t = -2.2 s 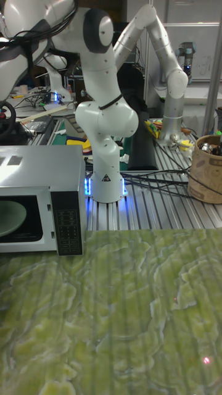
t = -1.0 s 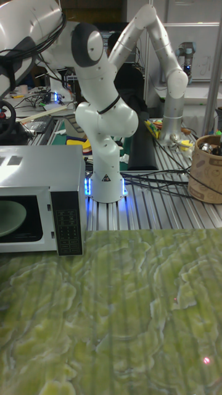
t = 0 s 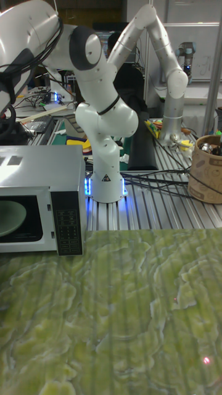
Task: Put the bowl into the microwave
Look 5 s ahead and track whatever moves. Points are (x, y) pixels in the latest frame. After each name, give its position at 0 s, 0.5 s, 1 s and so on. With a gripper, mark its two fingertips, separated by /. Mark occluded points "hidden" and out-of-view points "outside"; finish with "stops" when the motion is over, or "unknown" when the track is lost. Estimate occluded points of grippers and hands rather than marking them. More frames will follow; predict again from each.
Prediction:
microwave door with silver handle: hidden hidden hidden hidden hidden hidden (4, 305) (7, 294) (12, 274) (17, 254) (17, 254)

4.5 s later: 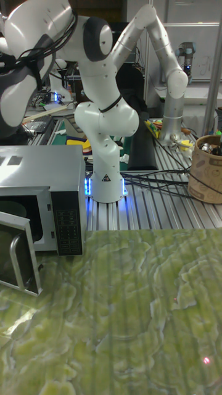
microwave door with silver handle: (17, 254) (17, 254) (17, 254) (19, 251) (20, 246) (23, 235) (26, 225) (26, 223) stops

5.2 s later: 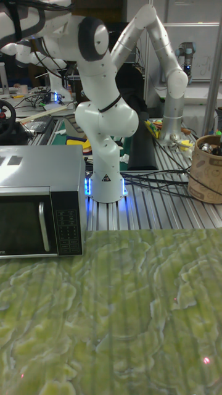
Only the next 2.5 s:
white robot gripper with black fingers: outside outside outside (3, 186)/(8, 187) (19, 186)/(25, 187) (36, 186)/(41, 187)

